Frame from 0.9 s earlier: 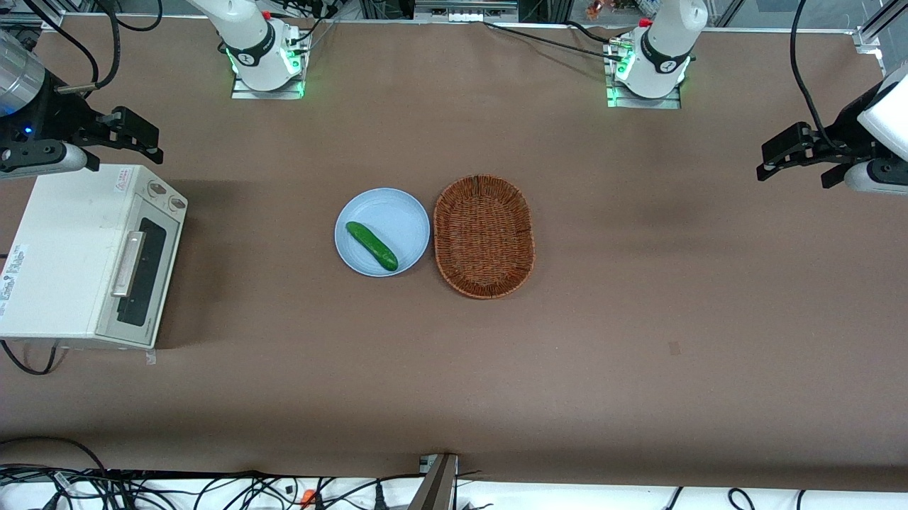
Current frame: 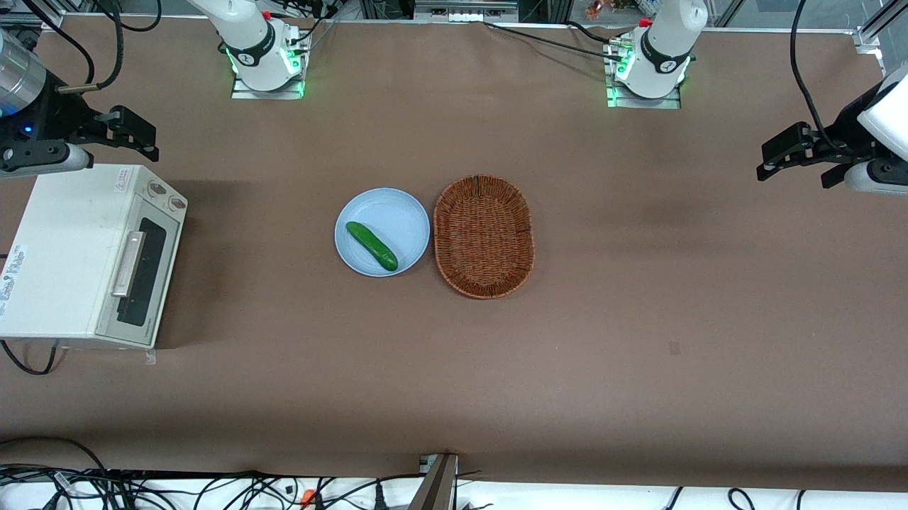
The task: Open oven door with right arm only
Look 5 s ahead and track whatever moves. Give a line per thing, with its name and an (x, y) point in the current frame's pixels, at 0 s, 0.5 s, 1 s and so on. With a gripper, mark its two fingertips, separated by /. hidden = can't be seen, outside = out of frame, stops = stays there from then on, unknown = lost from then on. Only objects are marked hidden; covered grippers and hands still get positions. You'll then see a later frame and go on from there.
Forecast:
toaster oven door: (140, 275) (140, 275) (140, 275) (140, 275) (140, 275) (140, 275) (140, 275) (140, 275) (157, 277) (189, 282) (200, 285)
gripper: (93, 163)/(153, 157) (94, 160)/(153, 153) (95, 159)/(154, 152) (94, 160)/(153, 153) (113, 223)/(138, 222) (134, 260)/(134, 260) (126, 266)/(126, 266) (126, 268)/(127, 268) (156, 272)/(157, 272) (217, 286)/(217, 287) (226, 294)/(238, 298)

